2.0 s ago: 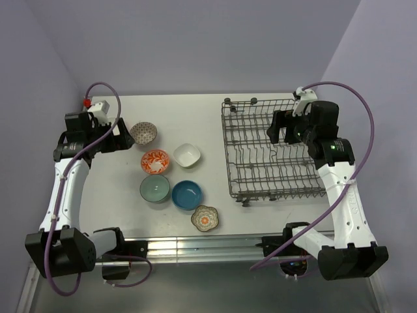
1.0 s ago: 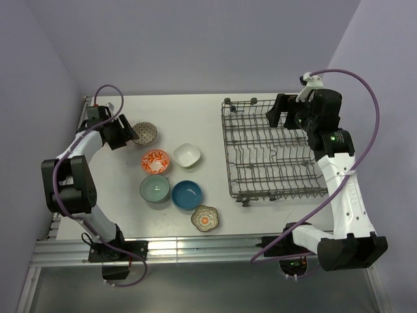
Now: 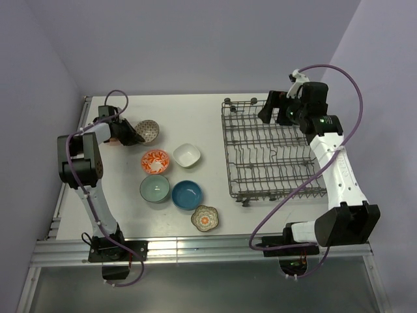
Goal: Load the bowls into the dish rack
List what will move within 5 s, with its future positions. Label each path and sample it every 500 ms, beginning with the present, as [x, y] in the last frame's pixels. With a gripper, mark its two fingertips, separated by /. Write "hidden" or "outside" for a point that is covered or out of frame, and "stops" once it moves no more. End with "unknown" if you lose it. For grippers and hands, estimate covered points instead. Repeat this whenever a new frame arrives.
brown lattice-patterned bowl: [147, 131] [151, 98] [188, 92] [203, 98] [206, 102] [208, 104] [209, 105] [220, 101] [262, 104] [291, 112] [299, 117]
robot's left gripper: [143, 141]/[144, 140] [151, 107]/[152, 106] [190, 97]/[190, 96] [207, 105]/[207, 104] [208, 108]/[208, 107] [210, 110]/[210, 109] [211, 112]/[211, 111] [210, 116]/[212, 111] [193, 111]/[198, 104] [154, 101]/[164, 95] [152, 109]/[162, 101]
robot's right gripper: [259, 114]/[280, 115] [253, 101]/[271, 105] [233, 96]/[246, 99] [206, 103]/[219, 106] [206, 101]/[218, 105] [207, 102]/[217, 105] [209, 102]/[220, 106] [222, 96]/[231, 103] [260, 100]/[274, 105] [287, 111]/[304, 113] [291, 117]/[308, 116]

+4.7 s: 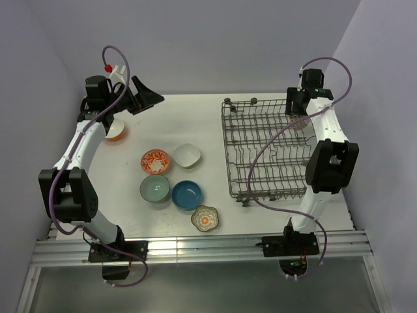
brown lattice-patterned bowl: [298, 117] [299, 118] [297, 119] hidden [291, 121] stops
orange and white patterned bowl: [155, 162] [155, 162] [155, 162] [155, 162] [155, 162] [155, 162] [155, 162] [155, 162] [155, 162] [156, 162] [156, 151]
robot's left gripper: [153, 104]/[163, 98] [149, 111]/[159, 103] [146, 111]/[154, 101] [146, 112]/[154, 102] [146, 112]/[154, 102] [145, 112]/[153, 102] [143, 116]/[152, 107] [120, 129]/[134, 127] [129, 152]/[141, 151] [144, 162]/[153, 161] [151, 160]/[153, 160]
robot's right gripper: [290, 114]/[307, 114] [291, 116]/[308, 115] [289, 115]/[304, 112] [285, 117]/[300, 112] [285, 118]/[299, 113] [279, 120]/[297, 113] [278, 120]/[296, 113] [275, 99]/[297, 94] [263, 100]/[285, 97] [257, 106]/[278, 106] [257, 105]/[277, 106]

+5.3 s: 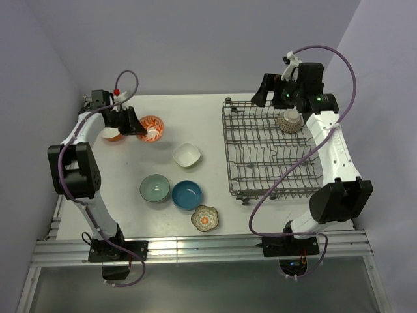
orange and white patterned bowl: [150, 128] [170, 103] [182, 106] [185, 108] [185, 108] [186, 109] [186, 110] [189, 111] [208, 110] [245, 112] [265, 121]
robot's left gripper: [146, 133]/[147, 132] [171, 105]/[171, 105] [185, 109]/[184, 108] [189, 111]/[188, 110] [188, 111]/[188, 110] [191, 114]/[190, 113] [190, 114]/[190, 113] [190, 114]/[190, 113] [186, 119]/[187, 111] [145, 94]/[158, 90] [131, 101]/[147, 98]
robot's right gripper: [252, 100]/[271, 101] [231, 93]/[244, 98] [195, 103]/[207, 107] [185, 106]/[198, 111] [185, 107]/[198, 111] [186, 107]/[199, 110] [185, 107]/[196, 111] [186, 108]/[196, 112] [206, 102]/[216, 108] [239, 111]/[256, 110] [256, 122]/[271, 115]

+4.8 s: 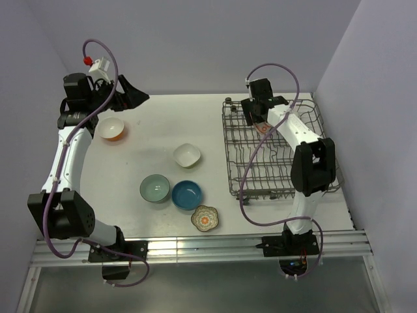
robot's left gripper: [133, 98]/[148, 95] [129, 103]/[146, 101] [130, 108]/[146, 105] [128, 108]/[145, 105] [128, 110]/[145, 106] [128, 111]/[145, 107] [131, 115]/[147, 112] [134, 118]/[150, 116] [134, 119]/[149, 119] [134, 155]/[143, 159] [140, 176]/[146, 179]
robot's right gripper: [252, 122]/[268, 116] [259, 121]/[273, 114] [261, 120]/[275, 113] [261, 121]/[275, 113] [260, 122]/[275, 113] [259, 124]/[276, 114] [259, 126]/[275, 115] [258, 129]/[273, 117] [260, 127]/[275, 115] [251, 106]/[271, 97] [242, 102]/[263, 96]

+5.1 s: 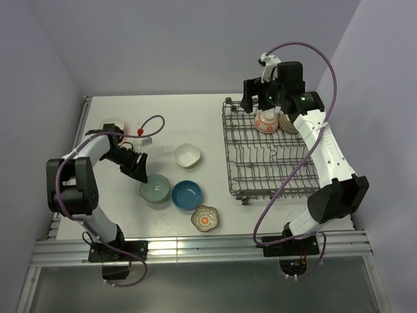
pale green bowl: [155, 188] [153, 187] [157, 140] [181, 121] [184, 122] [186, 123] [187, 125] [187, 126] [188, 127] [213, 121] [238, 112]
robot's left gripper: [141, 178]/[147, 181] [149, 183]/[150, 183] [154, 139]/[154, 139] [177, 120]/[177, 120] [183, 122]/[183, 122] [184, 124]/[184, 124] [185, 126]/[185, 126] [185, 127]/[185, 127] [185, 127]/[188, 126] [177, 128]/[184, 125] [166, 120]/[174, 117]
robot's right gripper: [242, 104]/[262, 98] [239, 113]/[259, 110] [230, 109]/[247, 110] [206, 116]/[217, 119] [191, 122]/[201, 124] [186, 124]/[195, 126] [187, 124]/[196, 127] [188, 124]/[197, 127] [186, 126]/[196, 127] [211, 122]/[222, 119] [235, 120]/[246, 107]

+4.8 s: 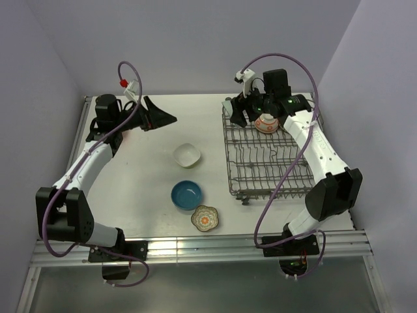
pale green bowl: [234, 110] [243, 115] [242, 119] [242, 122] hidden hidden hidden hidden [238, 125] stops
robot's left gripper: [168, 120]/[176, 118] [161, 119]/[170, 115] [160, 119]/[168, 114] [160, 120]/[168, 115] [160, 120]/[167, 114] [160, 121]/[167, 115] [159, 121]/[166, 116] [157, 123]/[165, 118] [151, 121]/[159, 115] [116, 120]/[130, 116] [127, 136]/[141, 135]
robot's right gripper: [231, 120]/[242, 109] [242, 125]/[250, 110] [244, 127]/[250, 111] [243, 130]/[248, 115] [242, 129]/[245, 115] [242, 128]/[246, 113] [241, 128]/[247, 110] [241, 129]/[247, 110] [239, 134]/[245, 115] [247, 109]/[263, 91] [262, 117]/[284, 107]

